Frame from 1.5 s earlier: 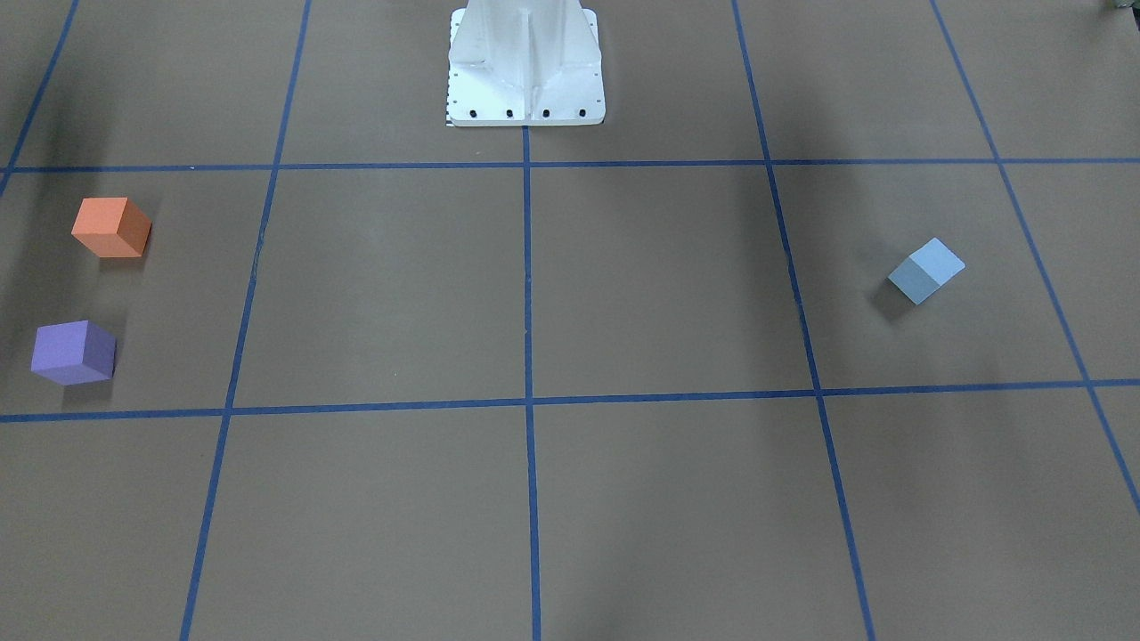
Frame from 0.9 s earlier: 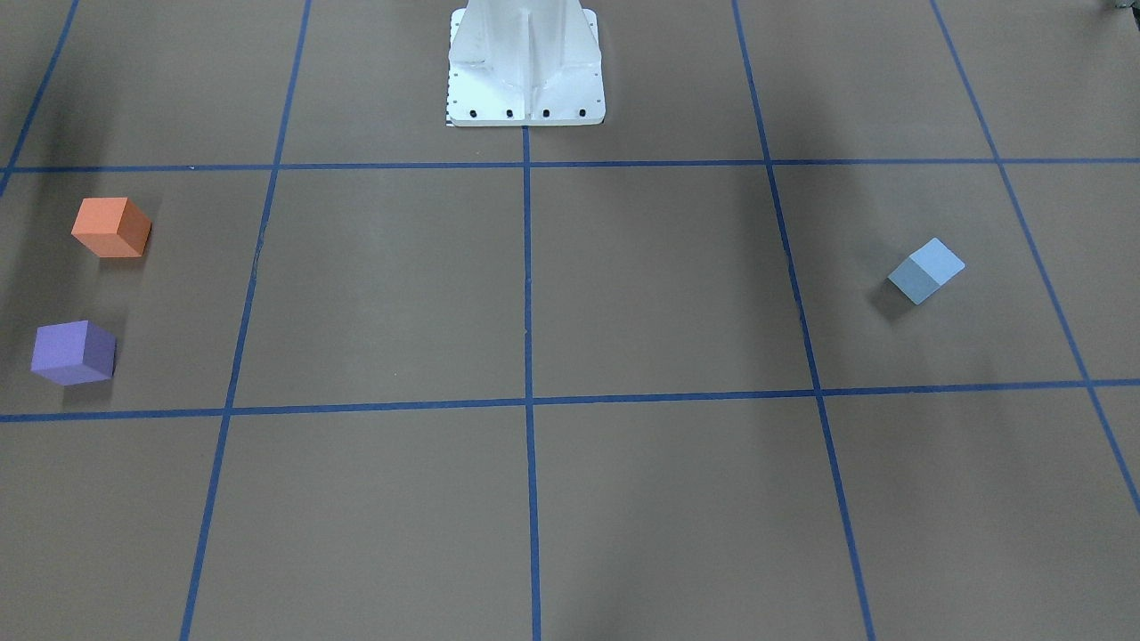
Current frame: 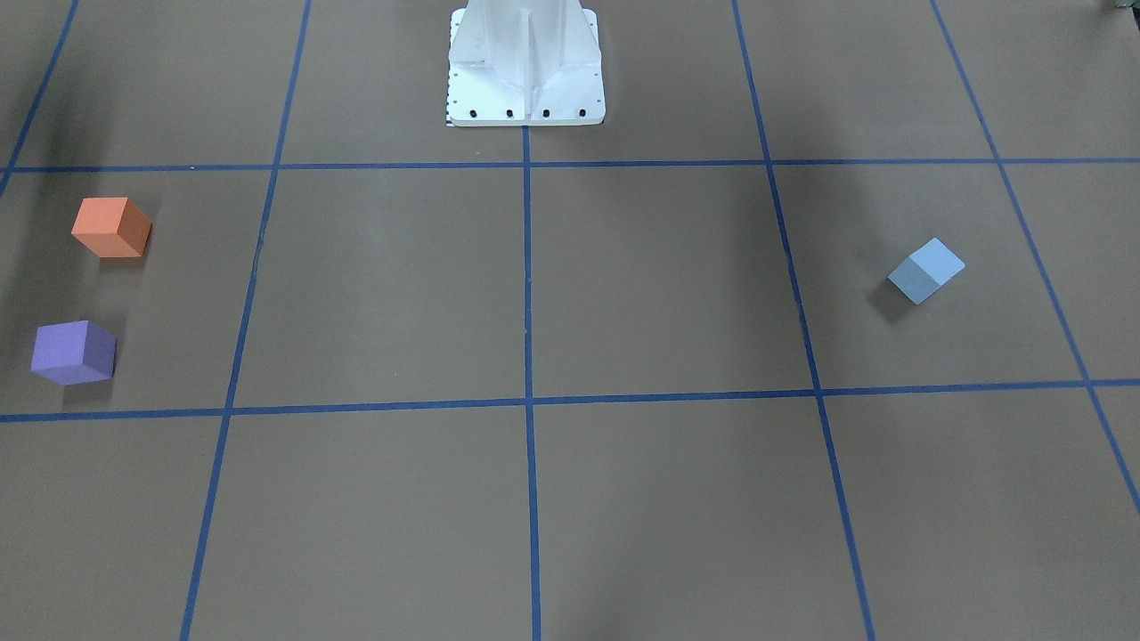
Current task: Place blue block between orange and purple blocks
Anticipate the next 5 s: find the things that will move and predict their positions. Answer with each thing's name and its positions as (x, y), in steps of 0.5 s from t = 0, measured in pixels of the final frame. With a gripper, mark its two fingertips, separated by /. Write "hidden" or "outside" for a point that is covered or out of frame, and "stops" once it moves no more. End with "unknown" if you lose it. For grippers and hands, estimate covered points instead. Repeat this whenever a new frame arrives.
light blue block: (926, 271) (926, 271) (926, 271) (926, 271) (926, 271) (926, 271) (914, 268) (900, 265) hidden hidden hidden
right gripper: outside outside outside (945, 221)/(1002, 264) (927, 233)/(982, 276) (909, 244)/(963, 287) (896, 248)/(943, 283) (880, 252)/(920, 278) (737, 270)/(779, 287) (595, 288)/(638, 296) (519, 291)/(568, 295)

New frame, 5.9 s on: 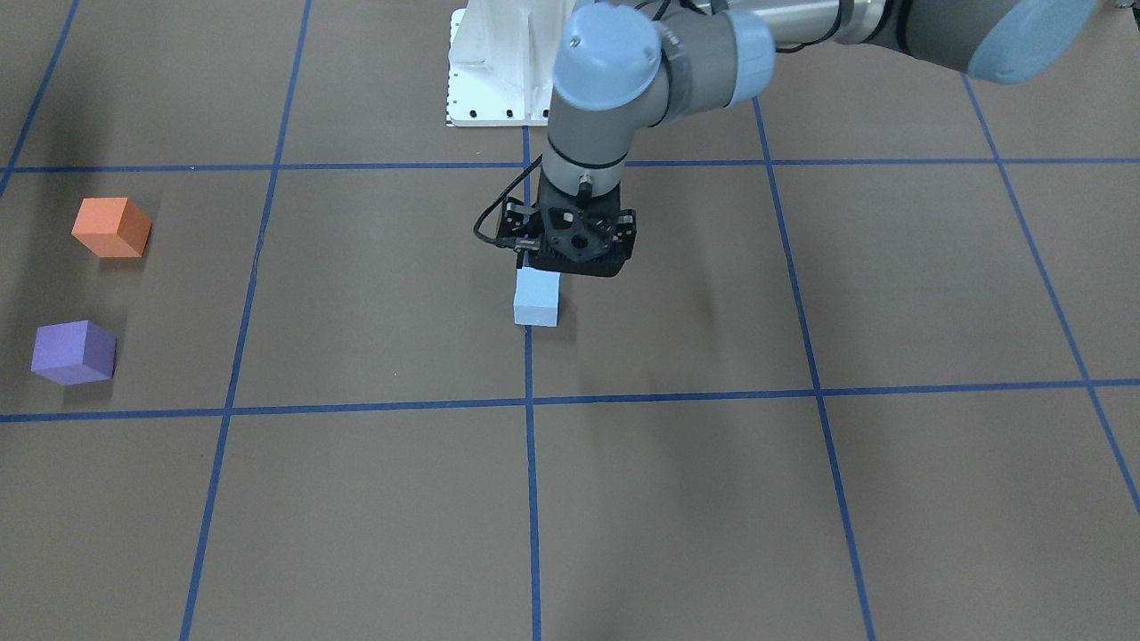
light blue block: (536, 296) (536, 296) (536, 296) (536, 296) (536, 296) (536, 296) (536, 296) (536, 296) (503, 301) (436, 306) (292, 296)
right gripper: (524, 267)/(595, 272) (764, 275)/(836, 277) (1004, 283)/(1077, 282) outside outside outside outside outside outside outside outside
left gripper: outside outside outside outside (433, 283)/(511, 276) (446, 286)/(522, 281) (469, 292)/(540, 289) (491, 297)/(558, 296) (471, 302)/(530, 302) (408, 304)/(461, 304) (261, 292)/(318, 294)

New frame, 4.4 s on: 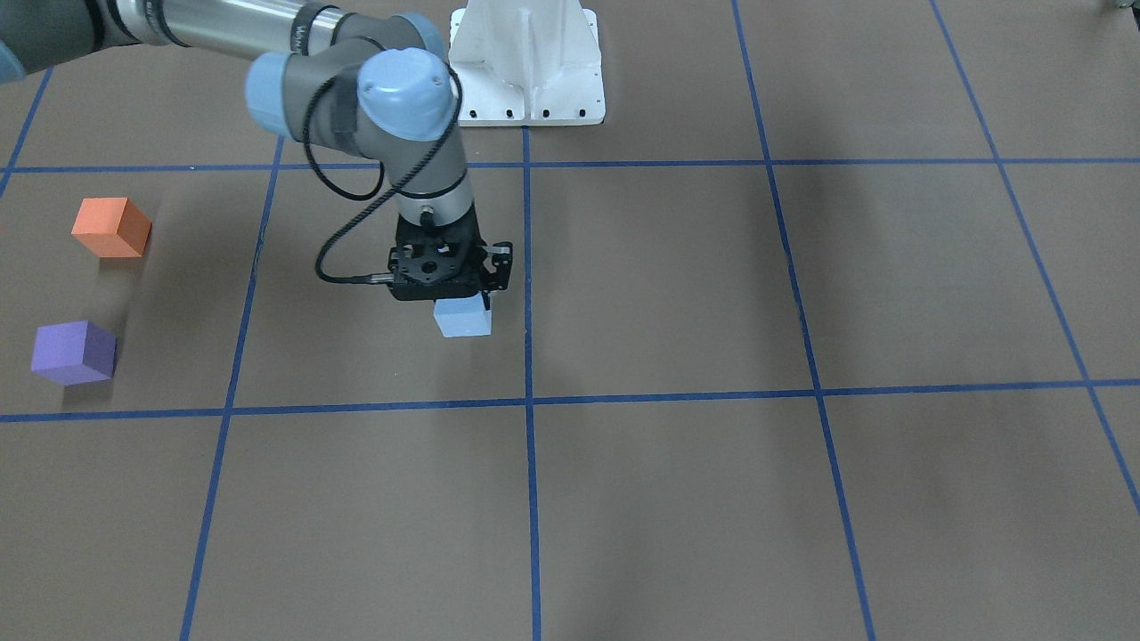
light blue block: (463, 308) (320, 298) (177, 287) (43, 277) (48, 269) (63, 272) (78, 275) (93, 278) stops
left gripper: (436, 306)/(488, 306) (290, 294)/(345, 296) (143, 282)/(203, 286) (6, 270)/(70, 276) (9, 264)/(75, 271) (22, 268)/(90, 272) (35, 273)/(106, 273) (48, 278)/(121, 274) outside outside outside

